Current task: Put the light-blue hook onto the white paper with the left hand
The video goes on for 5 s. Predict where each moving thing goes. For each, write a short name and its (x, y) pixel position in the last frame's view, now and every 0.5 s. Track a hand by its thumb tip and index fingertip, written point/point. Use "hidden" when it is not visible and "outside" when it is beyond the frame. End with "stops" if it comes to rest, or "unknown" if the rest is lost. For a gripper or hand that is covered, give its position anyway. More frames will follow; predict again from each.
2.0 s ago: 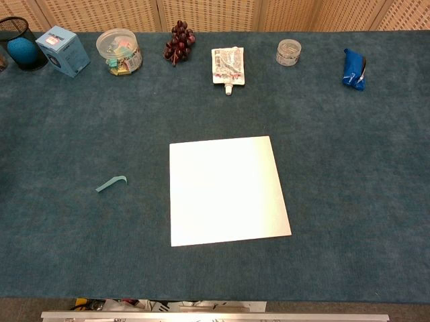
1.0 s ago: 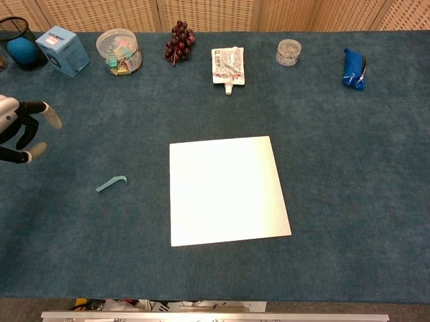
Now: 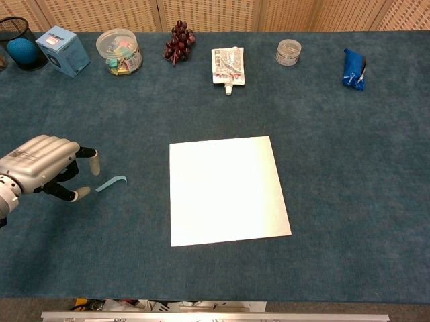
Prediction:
light-blue hook-shaped strip: (112, 182) (112, 182) (112, 182) (112, 182) (112, 182) (112, 182) (112, 182) (116, 180) (122, 178) (130, 176) (165, 173)
left robot hand: (89, 189)/(96, 174) (99, 192)/(105, 174) (109, 192)/(114, 174) (105, 192)/(114, 175) (106, 192)/(113, 176) (108, 190)/(114, 178) (111, 187)/(115, 179) (113, 183)/(117, 179) (119, 180)/(123, 177) (128, 175)/(132, 174) (164, 174)/(167, 172)

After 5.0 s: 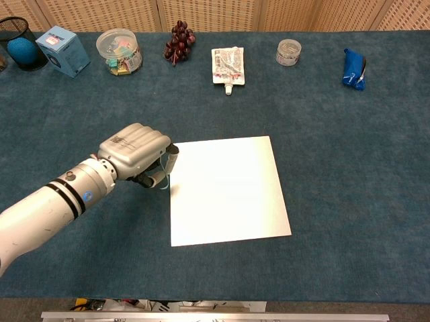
light-blue hook-shaped strip: (165, 173) (191, 176) (196, 176) (198, 175) (197, 174) (197, 174) (193, 175) (193, 175) (194, 174) (195, 174) (198, 174)
left robot hand: (164, 174)/(167, 172) (191, 174)/(196, 172) (200, 174)/(212, 164) (193, 187)/(203, 182) (186, 183)/(197, 178) (183, 190)/(193, 186) (182, 193)/(192, 190) (179, 191)/(191, 188) (180, 188)/(192, 185) (182, 187)/(193, 184) (186, 187)/(195, 184)

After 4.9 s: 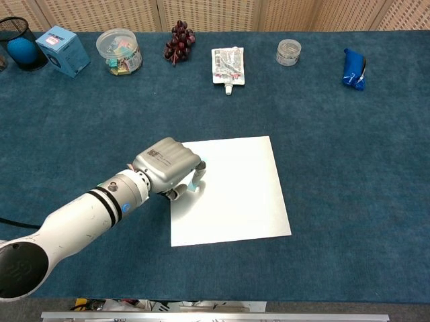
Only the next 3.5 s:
left robot hand: (185, 187)/(195, 184) (187, 187)/(197, 185) (187, 189)/(197, 188) (185, 193)/(195, 191) (182, 190)/(192, 188) (167, 176)/(177, 171) (156, 169)/(166, 164) (84, 125)/(101, 99)

